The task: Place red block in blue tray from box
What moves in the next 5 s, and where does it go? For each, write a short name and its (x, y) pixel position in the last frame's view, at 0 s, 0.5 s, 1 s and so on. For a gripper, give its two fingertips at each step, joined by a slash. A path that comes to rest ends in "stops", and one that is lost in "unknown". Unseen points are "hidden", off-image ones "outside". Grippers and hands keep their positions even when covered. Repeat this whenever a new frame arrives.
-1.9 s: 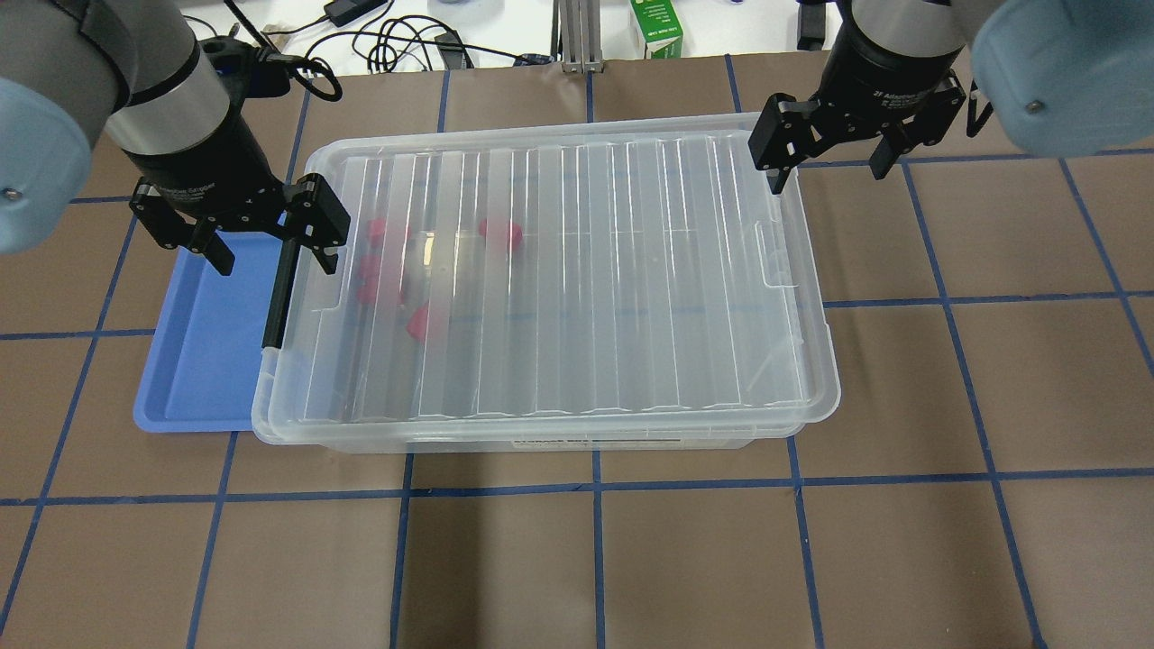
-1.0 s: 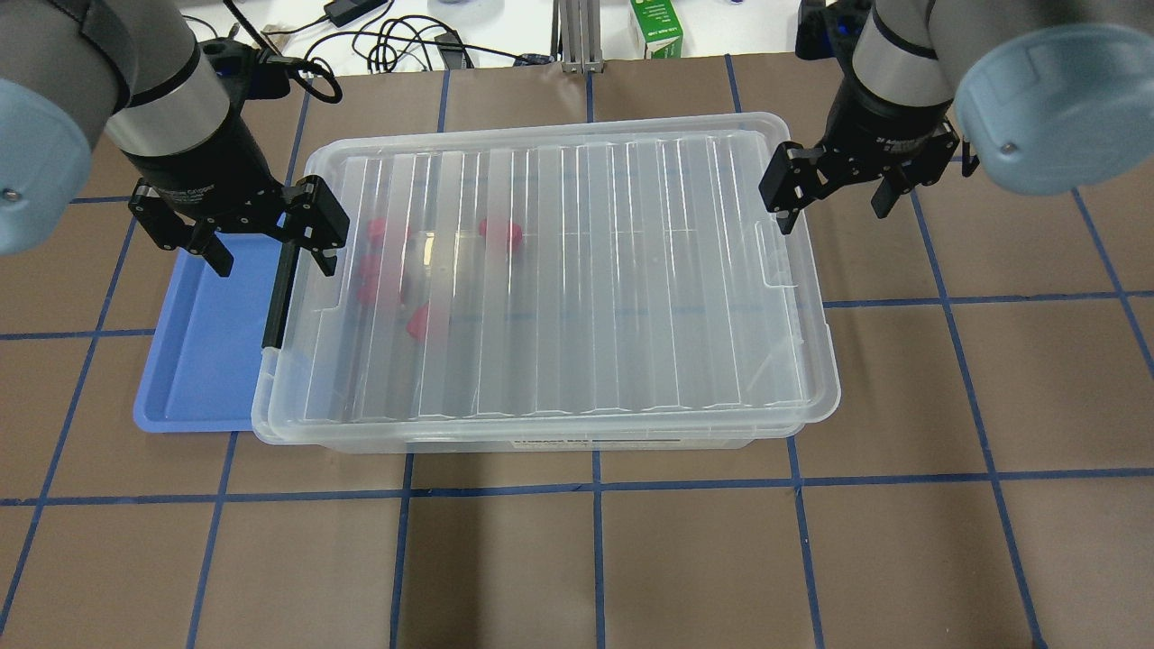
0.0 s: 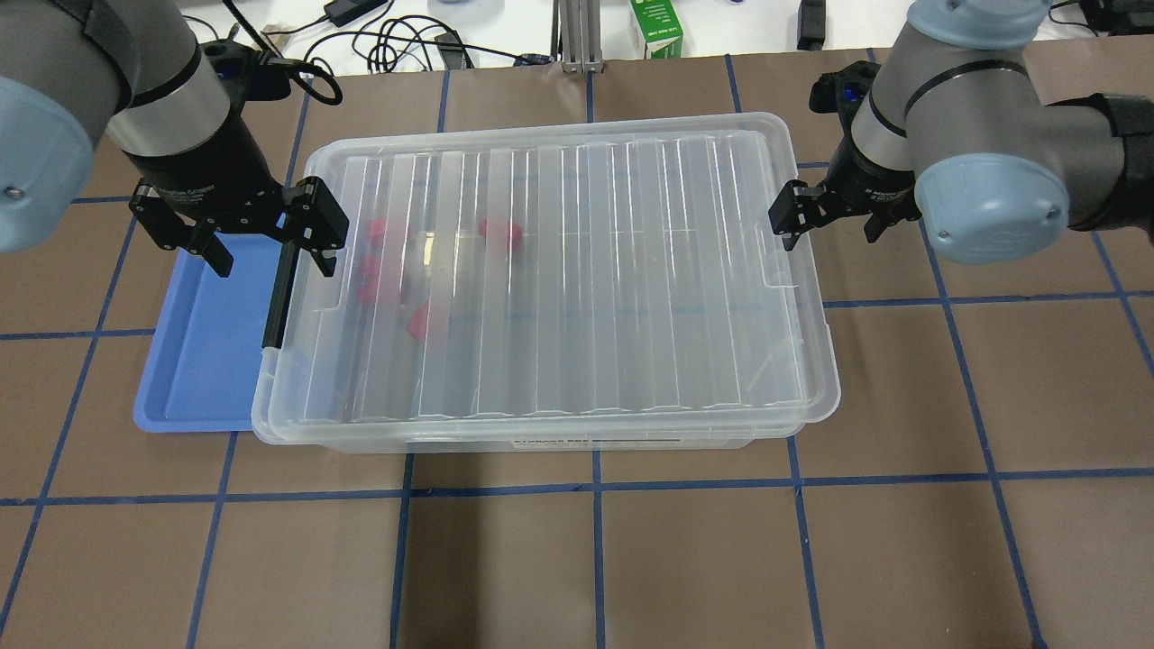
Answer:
clear plastic box lid: (550, 276) (550, 276) (575, 274) (623, 272) (669, 270) (711, 271) (736, 272) (754, 272) stops
robot's left gripper: (235, 271)/(329, 270) (239, 259)/(332, 259) (236, 252)/(330, 251) (242, 250)/(333, 254) (253, 255)/(340, 261) (281, 261)/(359, 271) (310, 281)/(382, 293) (336, 297)/(388, 306) (356, 301)/(400, 311) (374, 312)/(415, 323) (393, 316)/(432, 327)
robot's right gripper: (790, 242)/(865, 235) (792, 240)/(867, 233) (815, 239)/(890, 230) (866, 236)/(941, 228) (910, 239)/(988, 229) (953, 241)/(1033, 229) (981, 244)/(1061, 231) (998, 246)/(1079, 234) (1000, 245)/(1081, 233) (1011, 238)/(1097, 225) (1065, 221)/outside

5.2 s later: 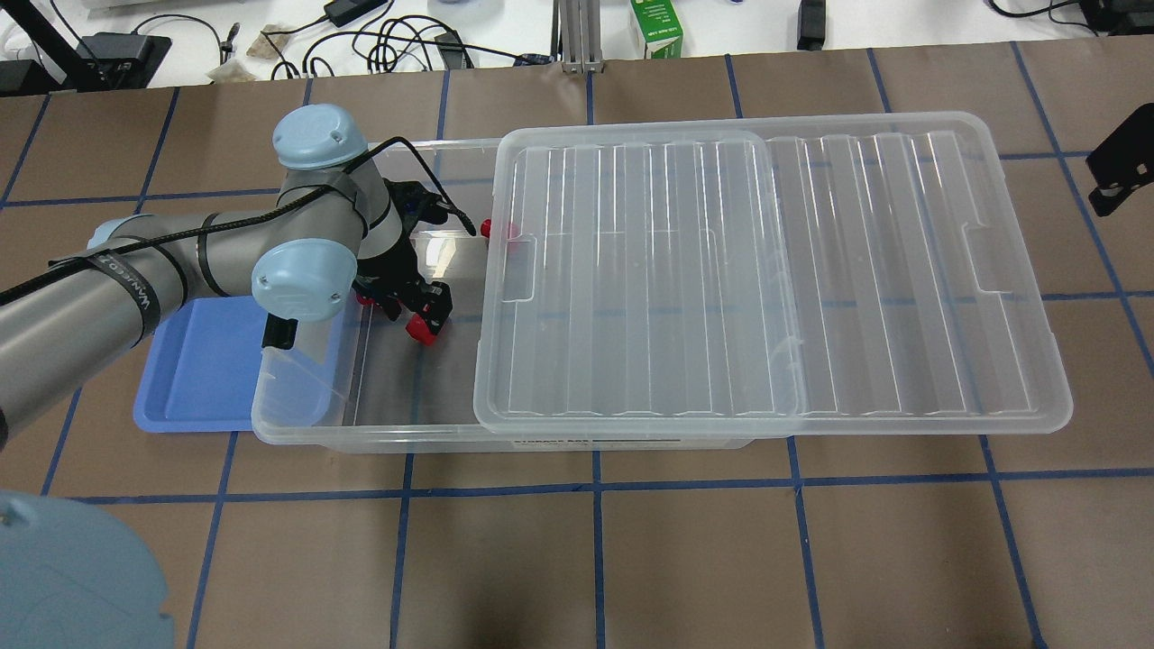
red block: (426, 323) (424, 322) (417, 317) (403, 286) (361, 238) (313, 248) (263, 267) (214, 287) (220, 295) (235, 300) (242, 302)
robot's left gripper: (398, 317)/(436, 330) (403, 316)/(438, 329) (411, 315)/(430, 322) (397, 284)/(418, 291) (356, 234)/(381, 241) (203, 206)/(232, 206) (151, 257)/(177, 253) (195, 293)/(218, 288) (217, 302)/(239, 299) (228, 303)/(250, 299) (234, 306)/(256, 303)
robot's right gripper: (1099, 206)/outside (1078, 186)/outside (928, 182)/(1036, 180) (840, 179)/(941, 176) (831, 179)/(931, 175) (832, 176)/(932, 171) (846, 175)/(945, 167) (1009, 167)/(1107, 152) (1097, 215)/outside (1061, 251)/(1142, 241) (1043, 265)/(1123, 260)

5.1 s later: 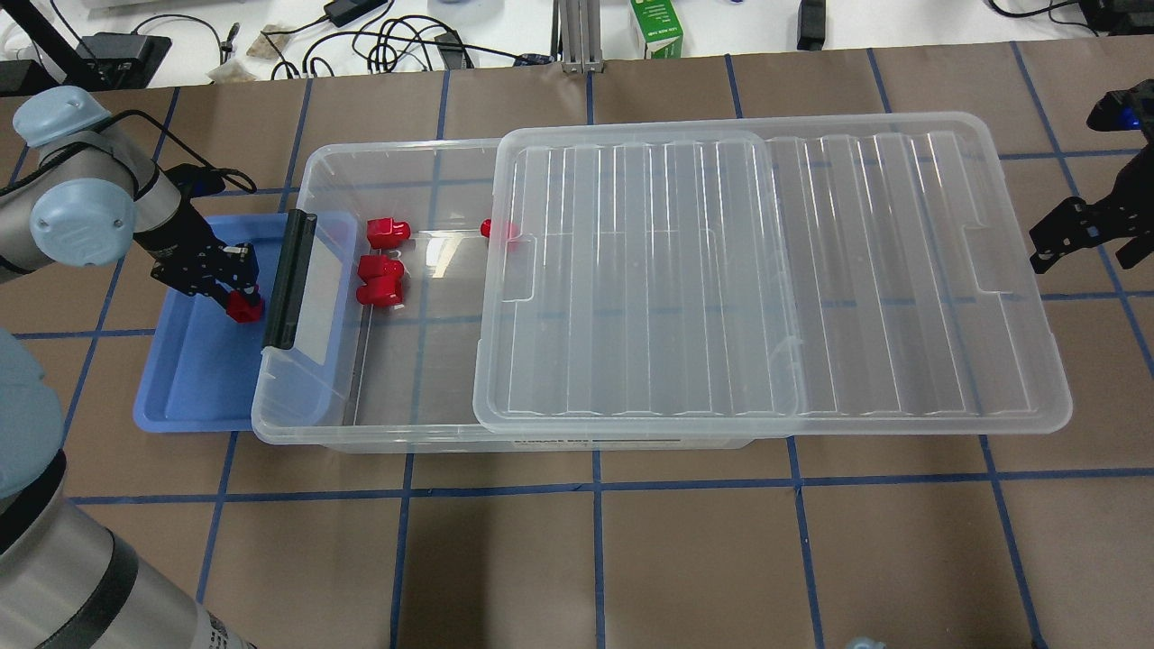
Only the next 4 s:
clear plastic box lid: (756, 272) (729, 271) (677, 270) (628, 272) (582, 274) (570, 274) stops
robot's left gripper: (233, 306)/(256, 303) (203, 292)/(260, 283) (155, 255)/(220, 246) (104, 211)/(184, 203) (197, 218)/(280, 215) (249, 254)/(337, 251) (240, 267)/(330, 266) (243, 277)/(333, 276) (245, 278)/(334, 276)
robot's right gripper: (1039, 265)/(1120, 261) (1005, 260)/(1085, 256) (954, 253)/(1034, 251) (884, 251)/(964, 250) (841, 249)/(920, 247) (835, 244)/(913, 241) (850, 202)/(933, 196) (890, 175)/(988, 169) (835, 190)/(935, 181)

